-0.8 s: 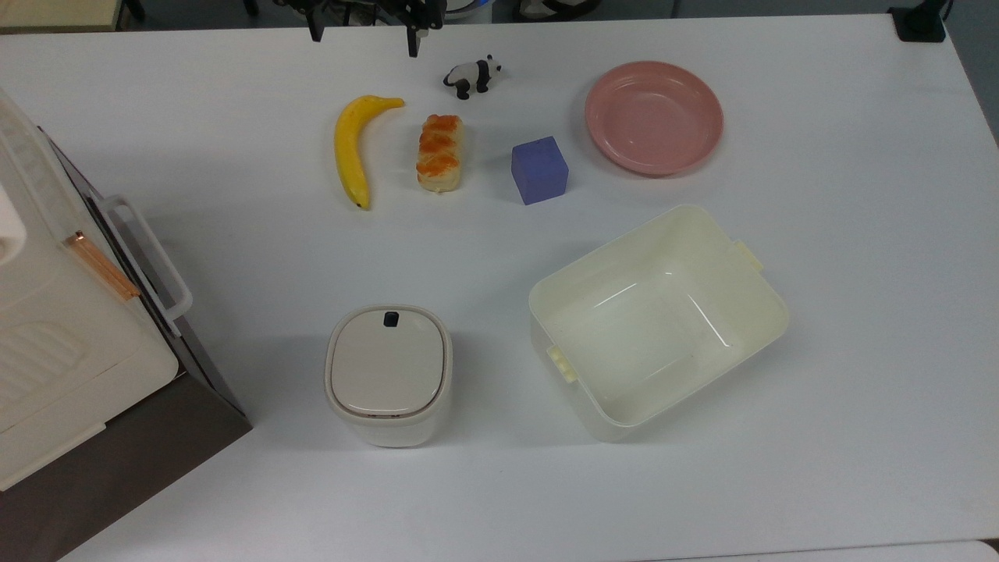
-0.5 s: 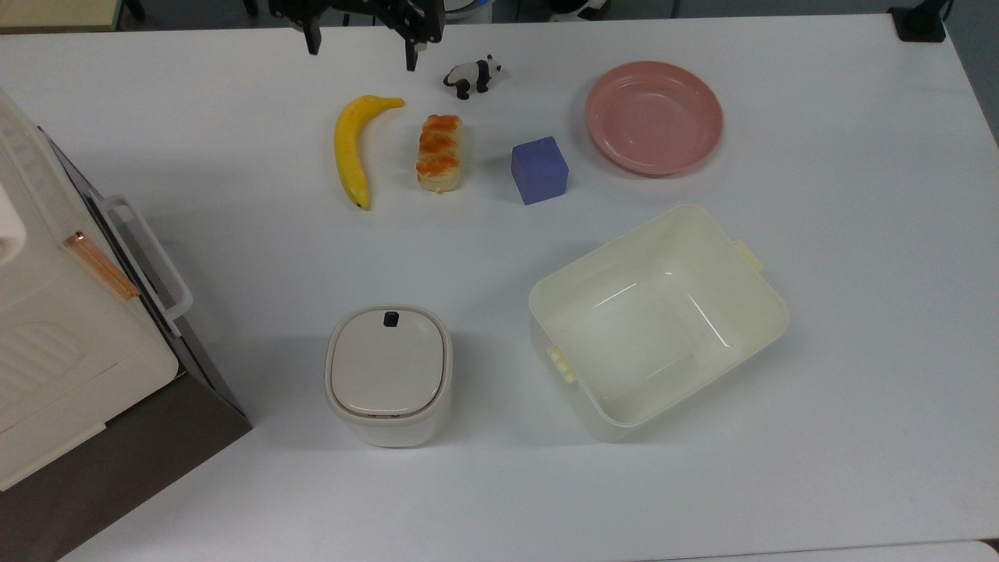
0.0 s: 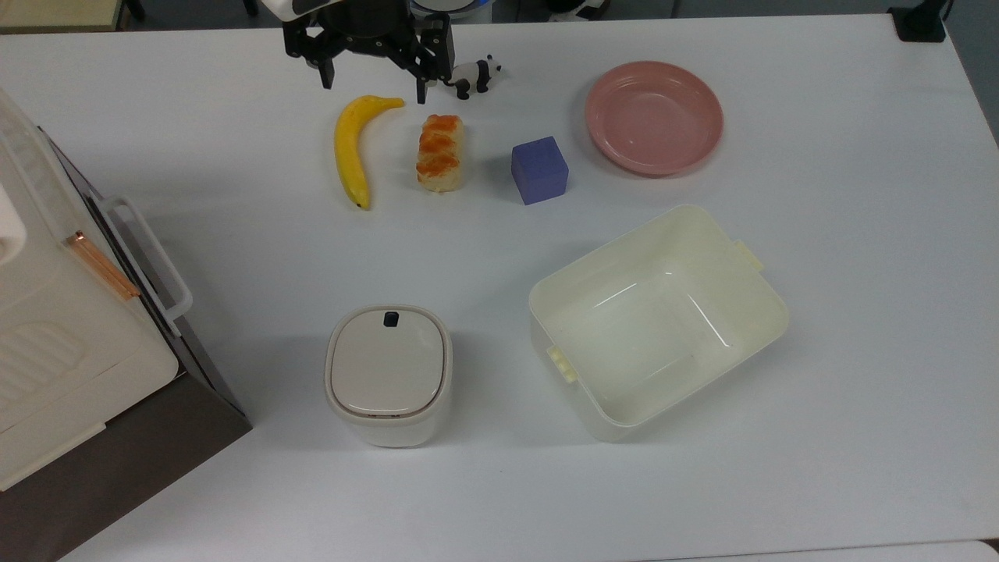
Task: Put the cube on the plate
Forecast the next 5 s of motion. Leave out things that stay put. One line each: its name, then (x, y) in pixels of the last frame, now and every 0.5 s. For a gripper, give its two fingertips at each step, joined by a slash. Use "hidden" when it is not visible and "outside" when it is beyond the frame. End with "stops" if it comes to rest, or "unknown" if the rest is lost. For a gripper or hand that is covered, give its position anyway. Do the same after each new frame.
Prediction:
purple cube: (540, 170) (540, 170) (540, 170) (540, 170) (540, 170) (540, 170) (542, 172) (541, 171) (572, 146) (632, 108) (639, 108)
gripper: (334, 83)/(419, 97) (362, 101)/(447, 111) (426, 115)/(507, 117) (467, 118)/(542, 116) (490, 123)/(560, 121) (497, 150)/(559, 139) (519, 163)/(576, 148) (530, 175)/(563, 167) (561, 147)/(592, 137) (625, 107)/(656, 92) (627, 101)/(680, 79)

